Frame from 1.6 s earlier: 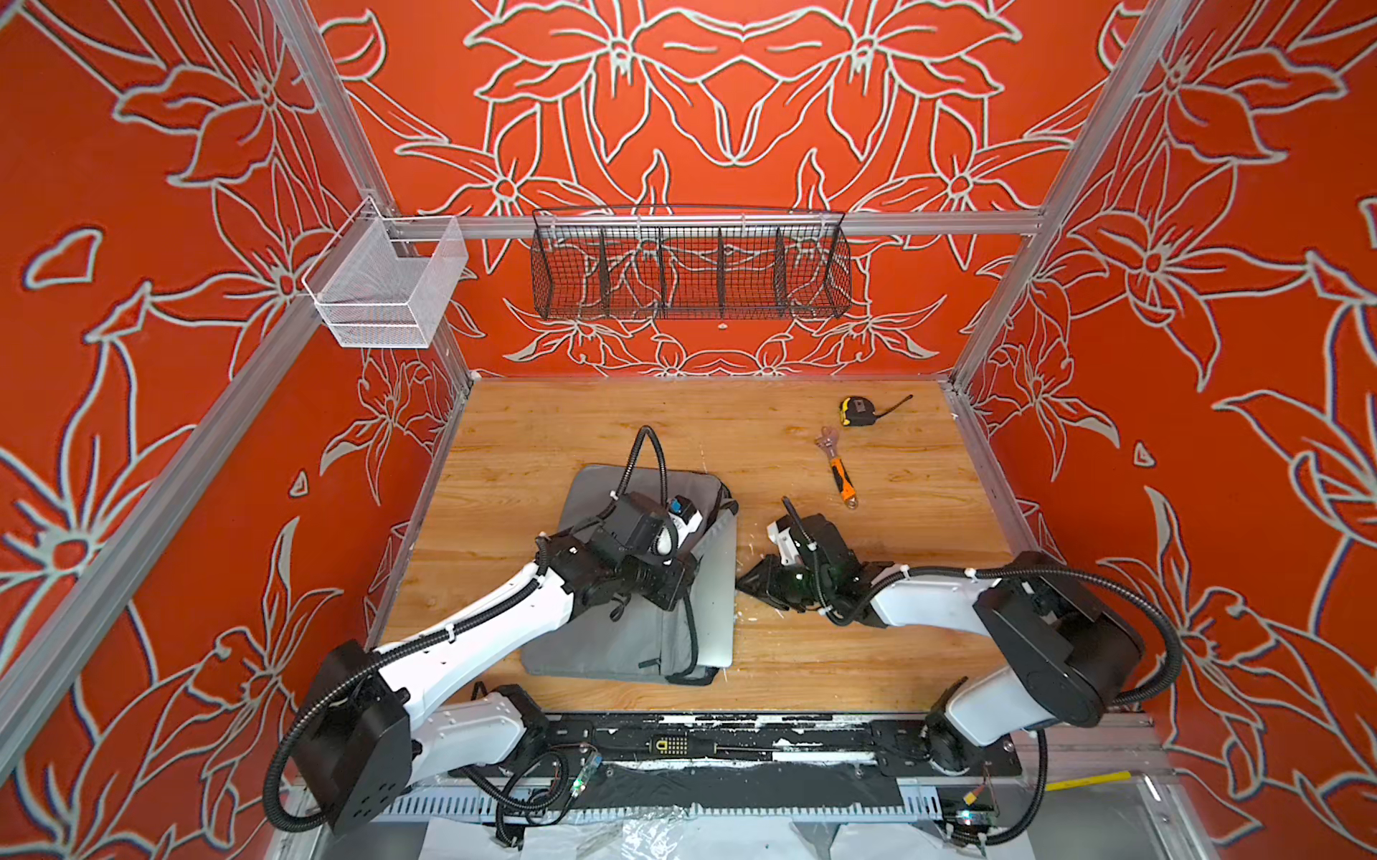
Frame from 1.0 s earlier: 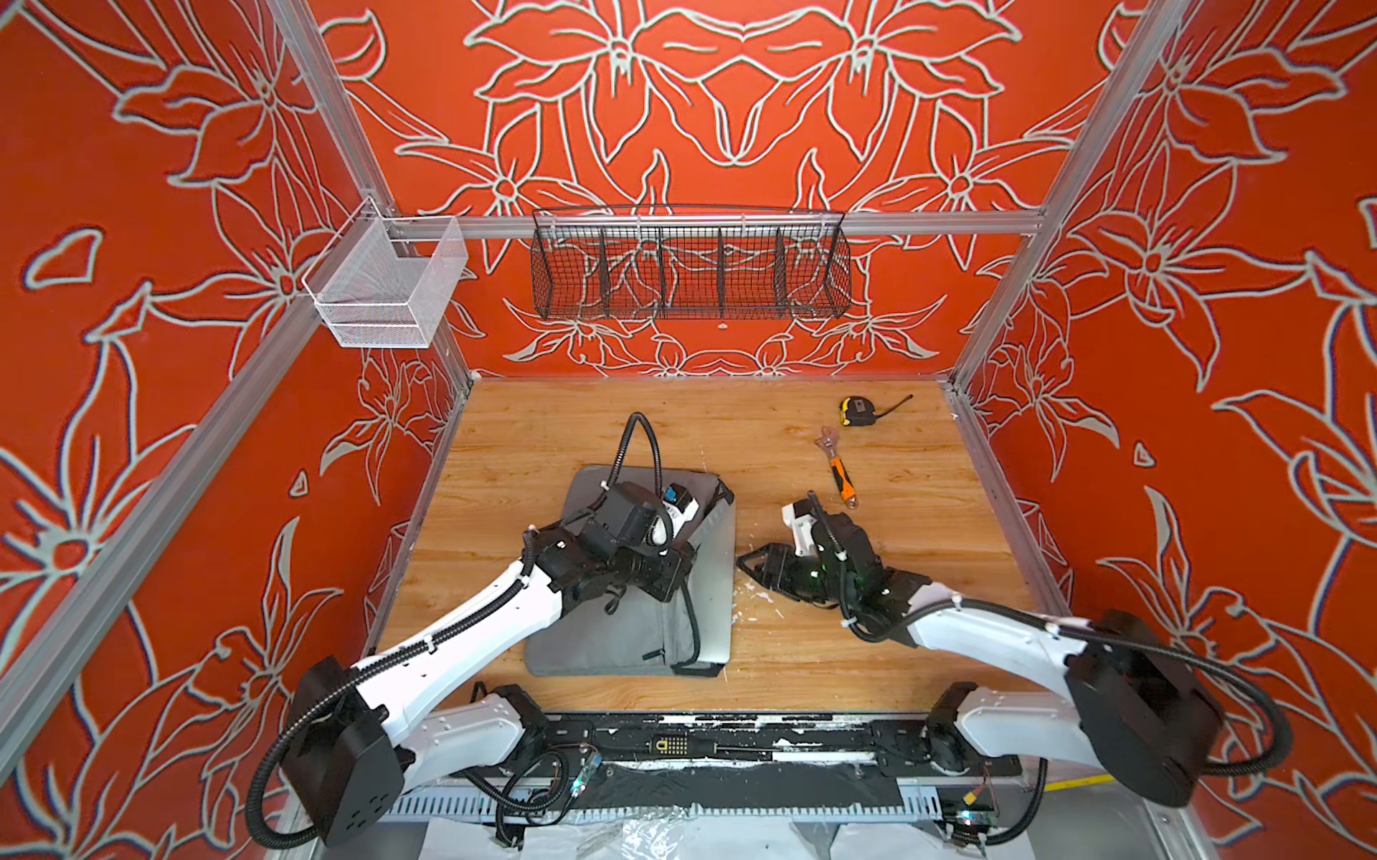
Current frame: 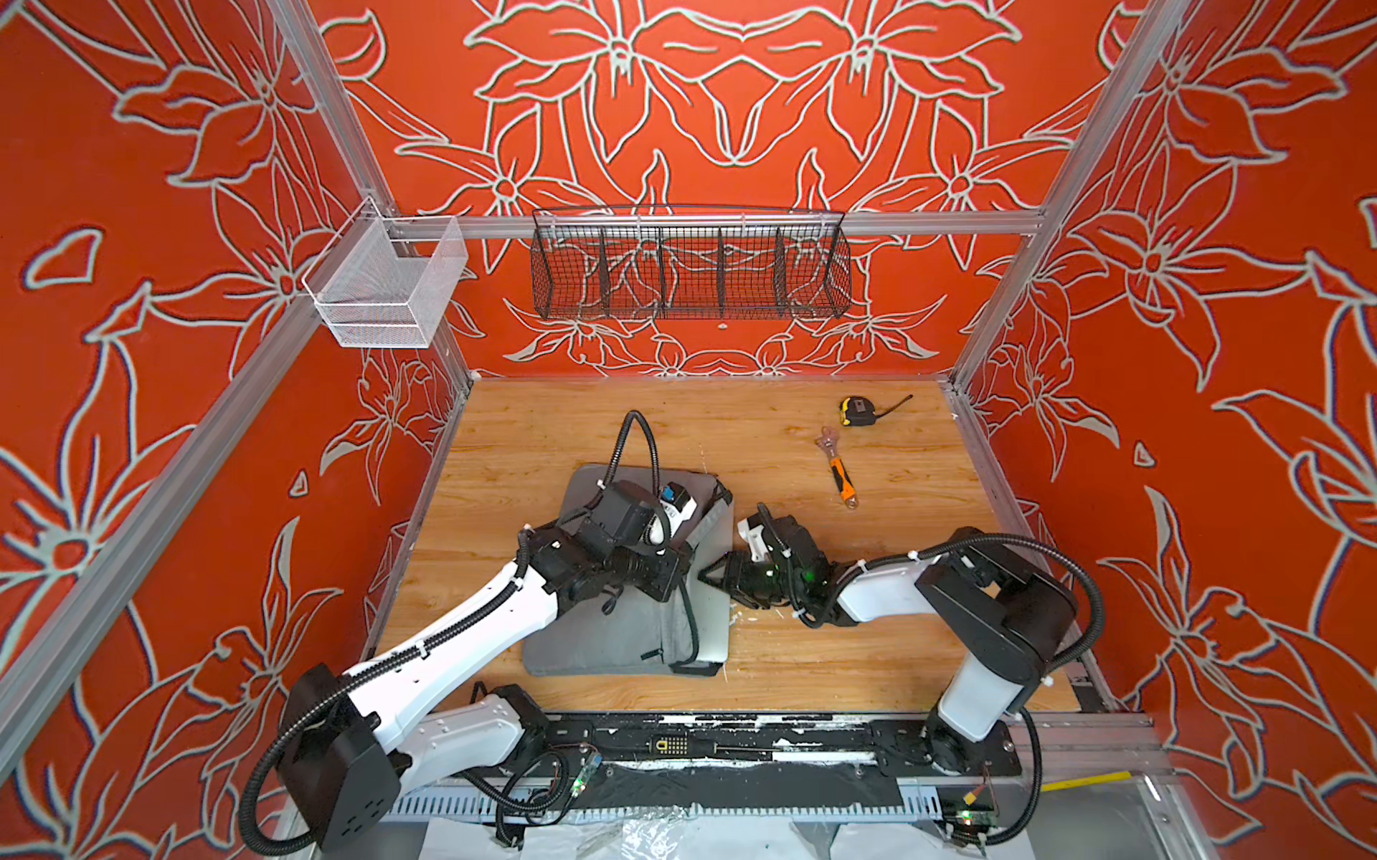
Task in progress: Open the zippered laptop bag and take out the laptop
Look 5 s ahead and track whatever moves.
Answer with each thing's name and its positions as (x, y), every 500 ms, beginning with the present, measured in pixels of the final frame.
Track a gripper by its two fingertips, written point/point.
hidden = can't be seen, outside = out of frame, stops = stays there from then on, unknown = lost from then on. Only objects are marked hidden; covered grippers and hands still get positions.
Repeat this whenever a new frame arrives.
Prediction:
grey laptop bag: (624, 570) (627, 570) (631, 570) (640, 572) (627, 576) (617, 578) (617, 578) (617, 578) (616, 576) (608, 535) (598, 525)
silver laptop: (665, 576) (666, 566) (668, 557) (679, 557) (671, 560) (666, 570) (671, 576) (683, 573) (709, 563) (710, 522) (694, 510)
left gripper: (682, 576)/(673, 589) (680, 581)/(671, 594) (678, 585)/(670, 598) (686, 583)/(678, 596) (686, 585)/(678, 598) (686, 587)/(678, 600) (686, 587)/(678, 600) (685, 586)/(676, 599) (679, 581)/(670, 594) (672, 536)/(664, 545) (653, 529)/(645, 535)
right gripper: (699, 572)/(714, 585) (704, 565)/(715, 575) (709, 559)/(717, 565) (720, 559)/(729, 566) (712, 562)/(720, 568) (707, 574)/(716, 580) (714, 580)/(722, 585) (726, 574)/(734, 580) (752, 557)/(760, 563) (753, 519)/(762, 526) (737, 509)/(744, 515)

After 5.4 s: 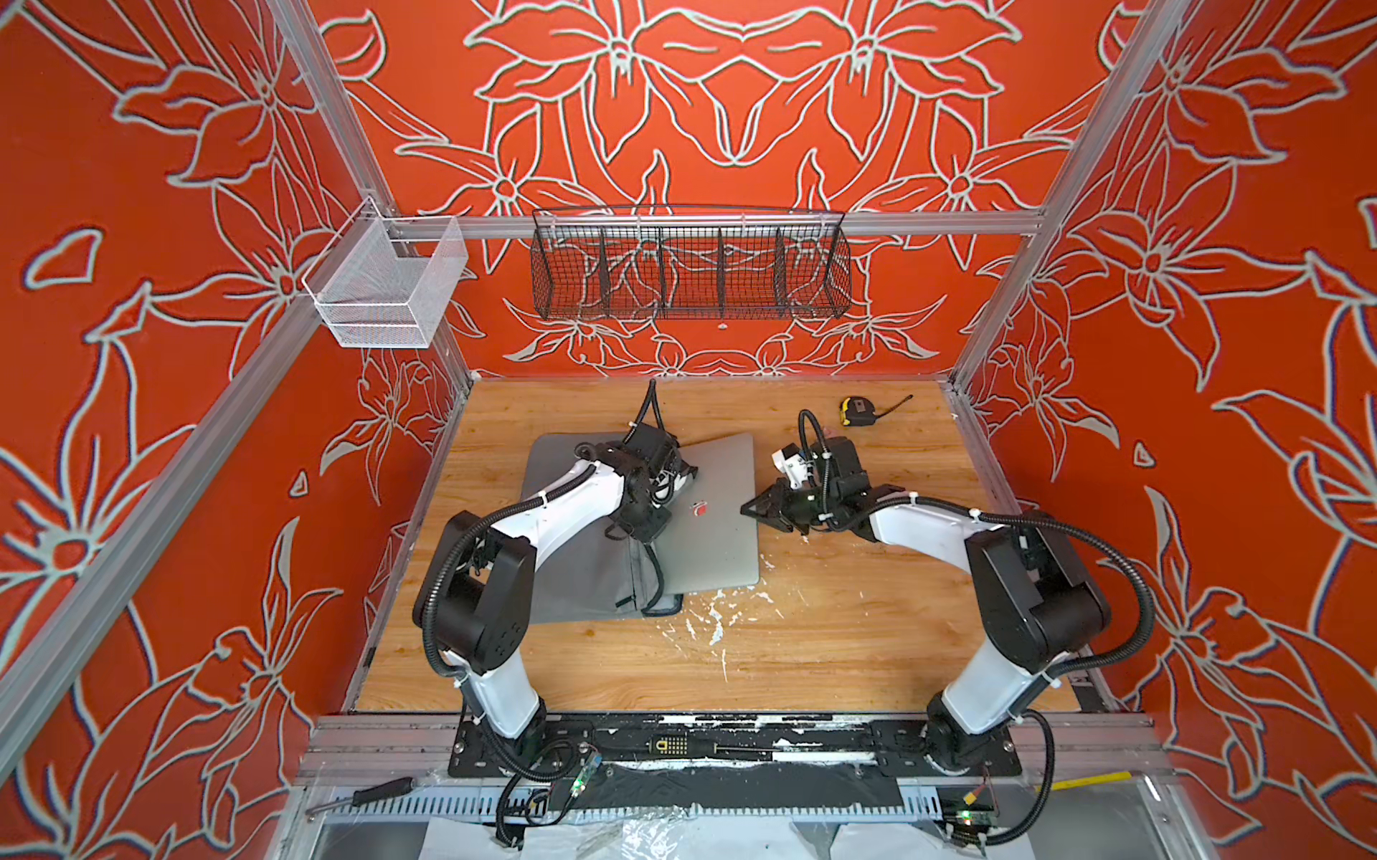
grey laptop bag: (598, 525) (598, 525) (581, 516) stops
silver laptop: (699, 512) (723, 507) (736, 512) (753, 512) (768, 514) (762, 505) stops
right gripper: (740, 507)/(749, 514) (764, 503)/(770, 510) (777, 505)/(785, 512) (794, 507)/(800, 512) (809, 512)/(818, 516) (803, 501)/(810, 505) (795, 491)/(802, 496) (792, 488)/(798, 492) (792, 490)/(800, 497) (813, 499)/(816, 509) (828, 482)/(828, 494)

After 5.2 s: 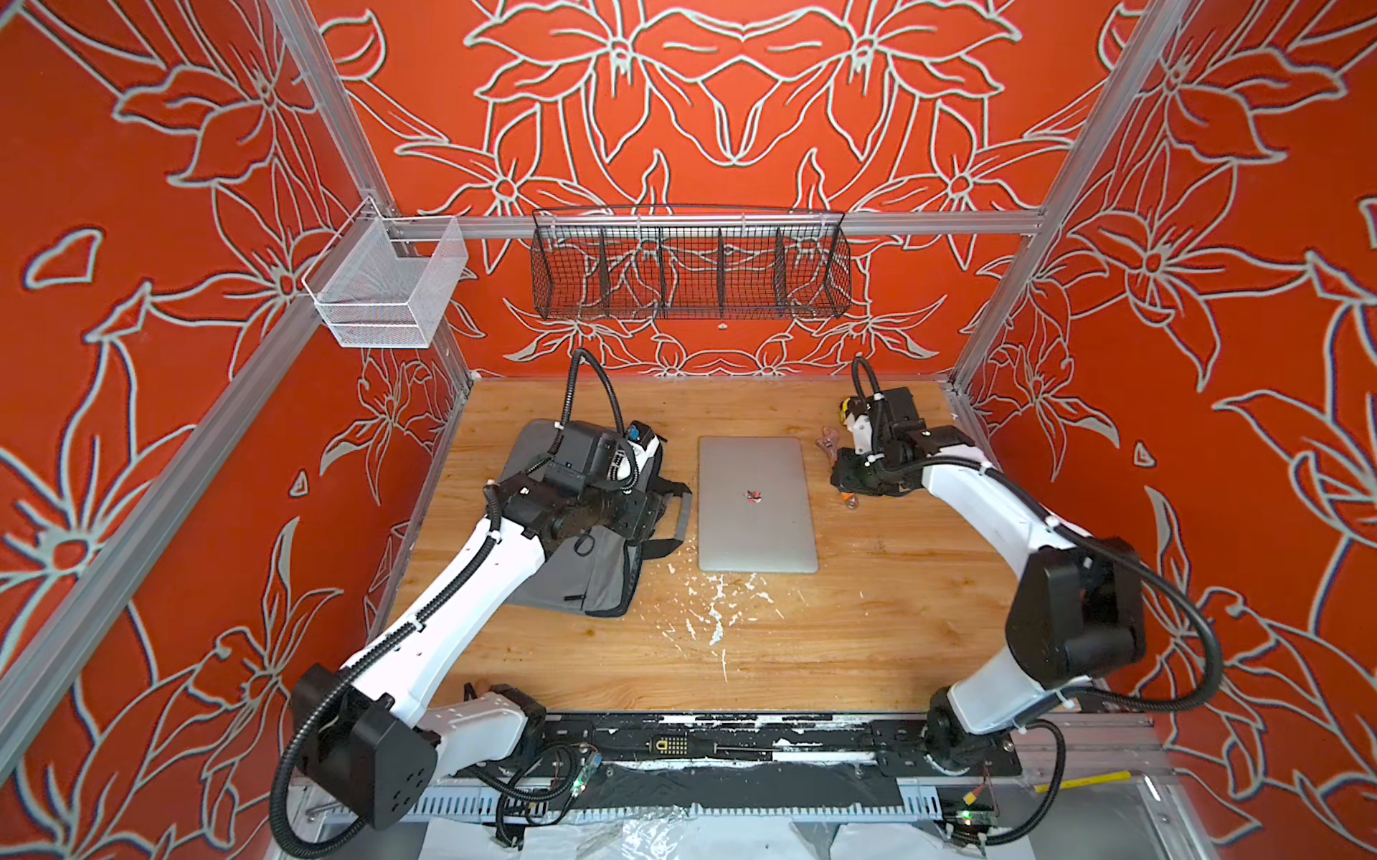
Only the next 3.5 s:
left gripper: (663, 505)/(648, 537) (620, 479)/(611, 521) (578, 490)/(580, 536) (568, 521)/(577, 567) (569, 530)/(577, 572) (574, 510)/(579, 544) stops
right gripper: (833, 469)/(833, 482) (875, 460)/(879, 485) (898, 490)/(898, 525) (894, 521)/(887, 559) (884, 527)/(878, 565) (865, 497)/(863, 529) stops

